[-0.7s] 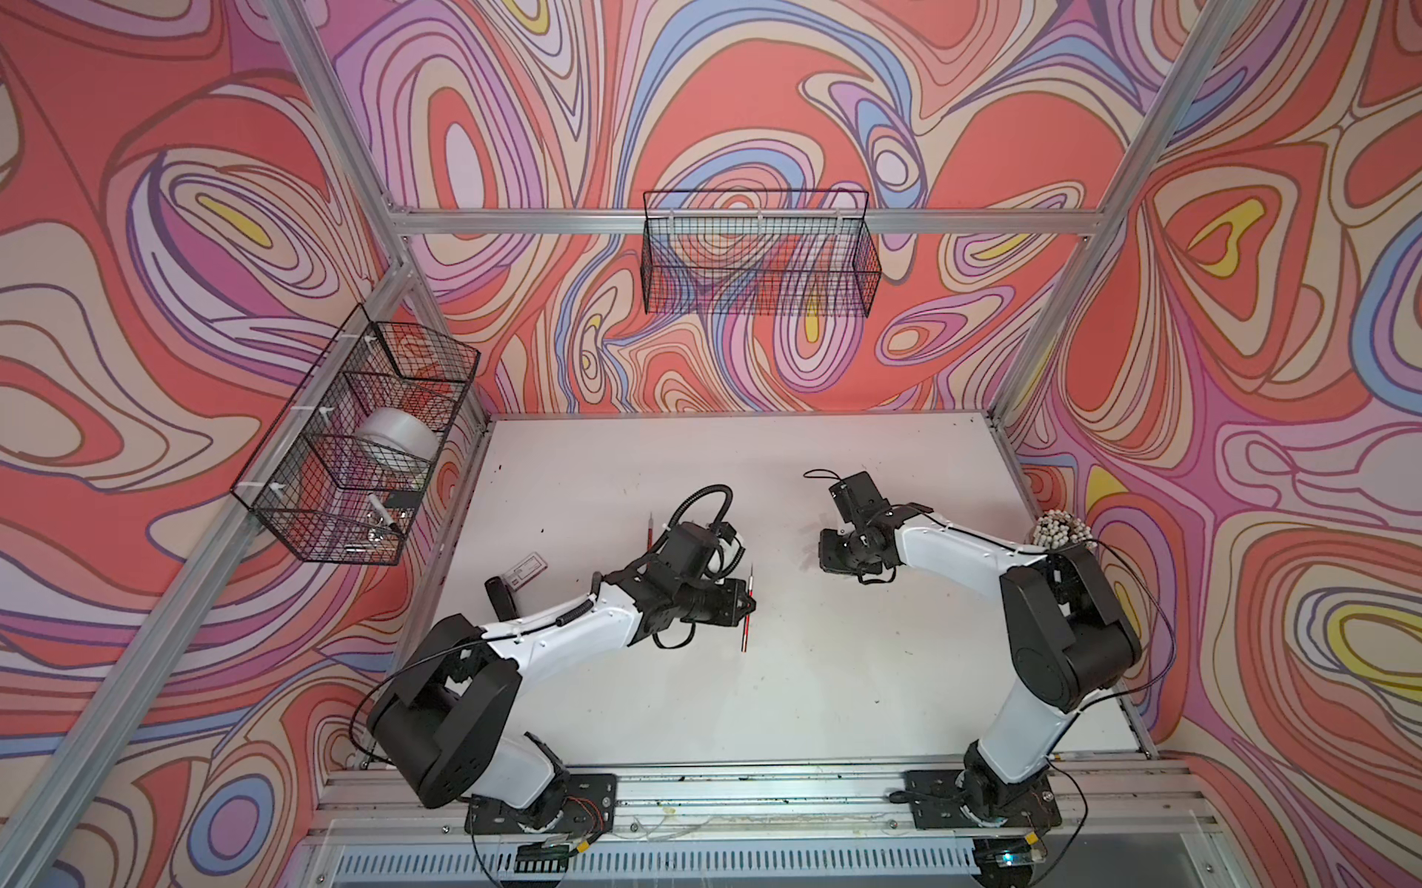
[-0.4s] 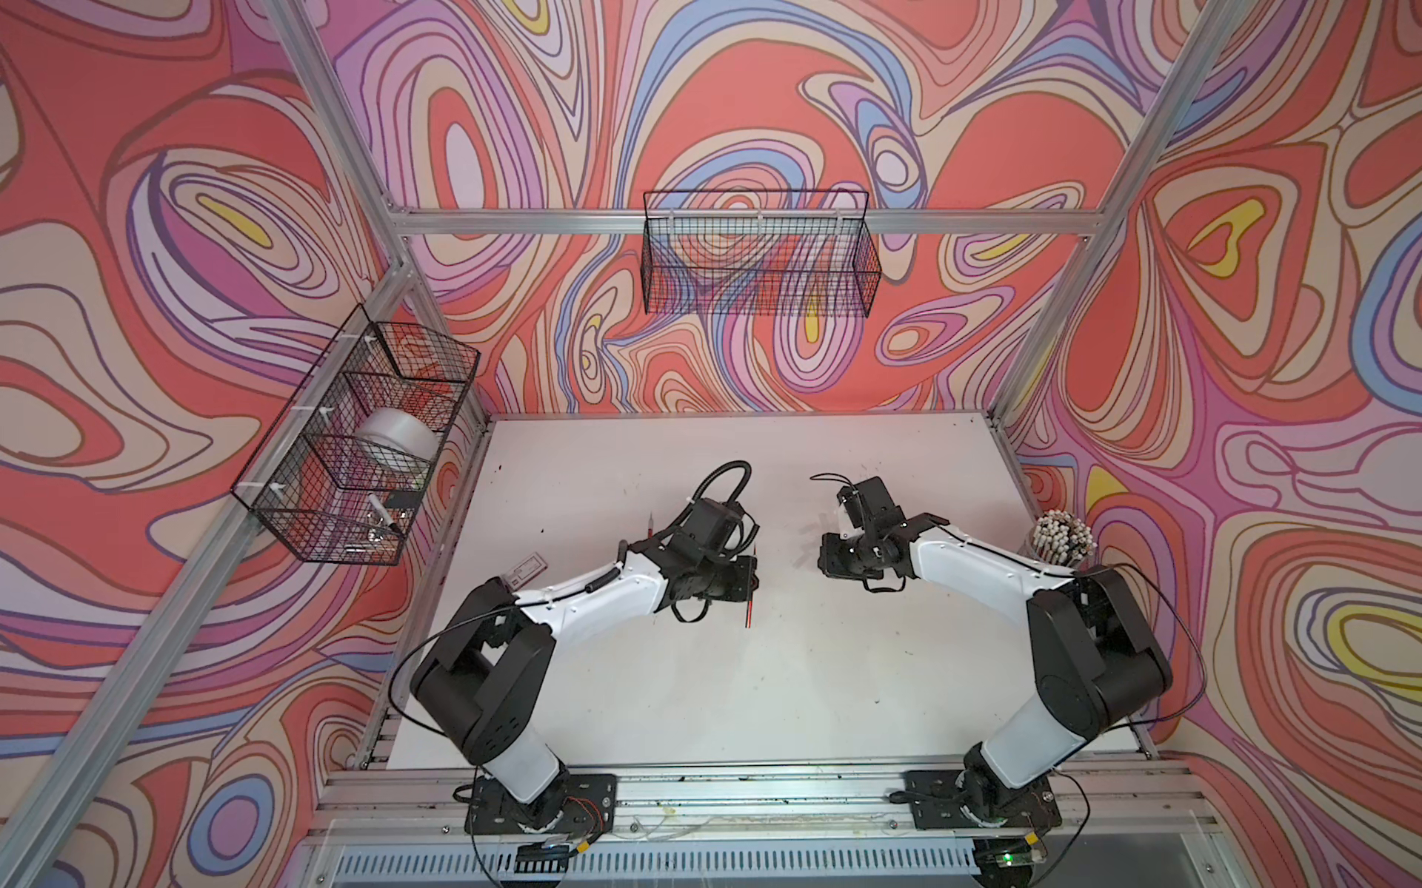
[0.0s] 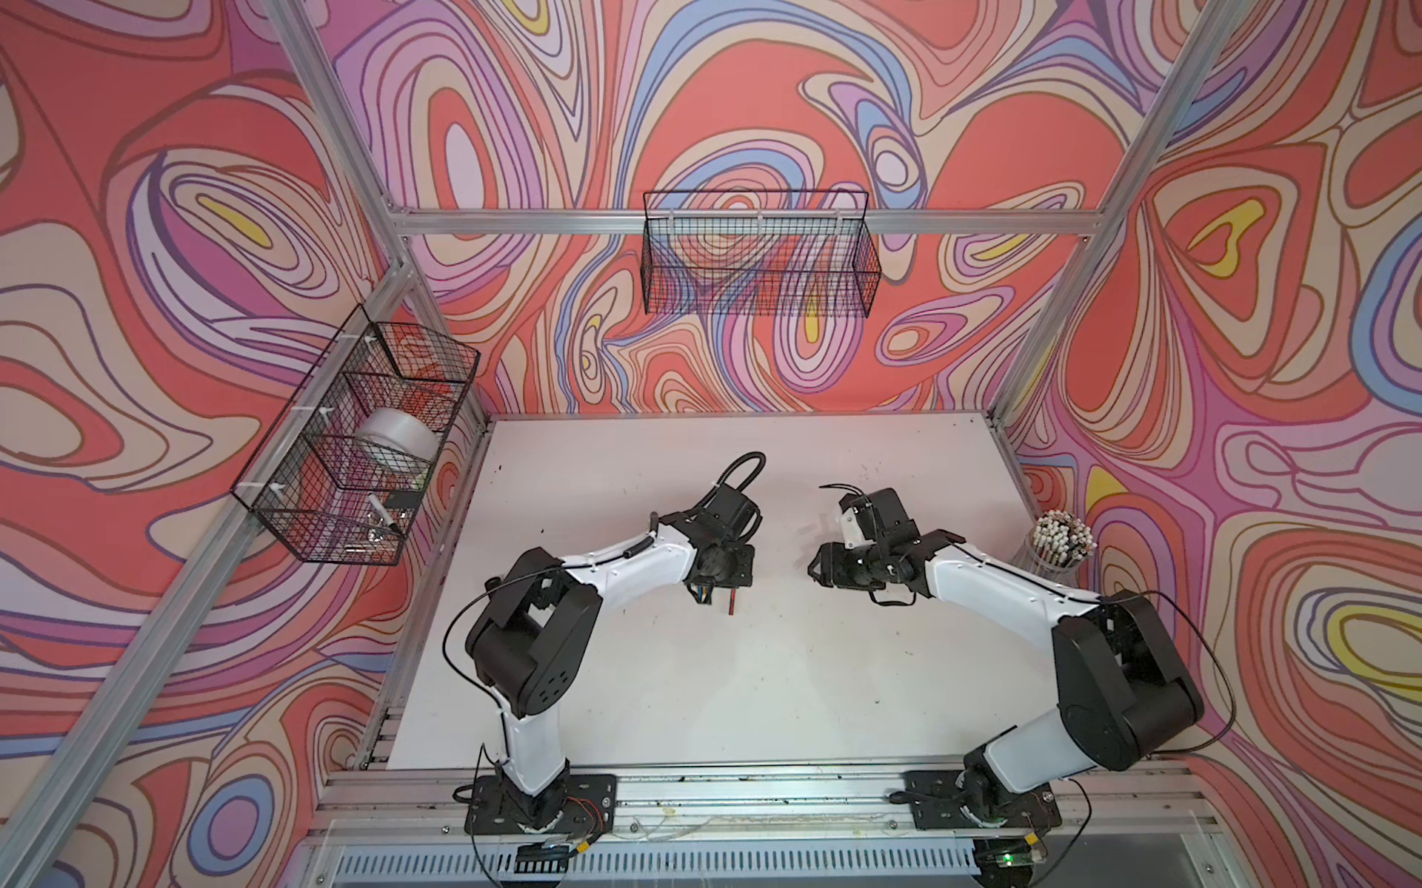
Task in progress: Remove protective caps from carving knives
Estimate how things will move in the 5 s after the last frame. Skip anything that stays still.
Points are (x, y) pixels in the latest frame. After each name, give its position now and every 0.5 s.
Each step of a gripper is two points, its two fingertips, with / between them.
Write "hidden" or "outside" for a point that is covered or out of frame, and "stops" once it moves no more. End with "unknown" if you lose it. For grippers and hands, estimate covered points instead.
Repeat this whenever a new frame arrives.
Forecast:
robot's left gripper: (735, 574)/(739, 574) (722, 563)/(726, 563) (714, 564)/(725, 565) (715, 564)/(731, 565) (720, 556)/(739, 556) (707, 556)/(731, 558) (629, 517)/(686, 520) (537, 548)/(595, 538) (545, 553)/(600, 550) (545, 542)/(598, 539) (545, 541)/(598, 539)
robot's right gripper: (810, 570)/(834, 573) (801, 570)/(843, 576) (803, 567)/(846, 572) (804, 557)/(840, 561) (792, 552)/(811, 556) (777, 540)/(805, 547) (841, 502)/(889, 511) (899, 503)/(952, 515) (900, 529)/(953, 535) (906, 510)/(959, 518) (906, 511)/(959, 520)

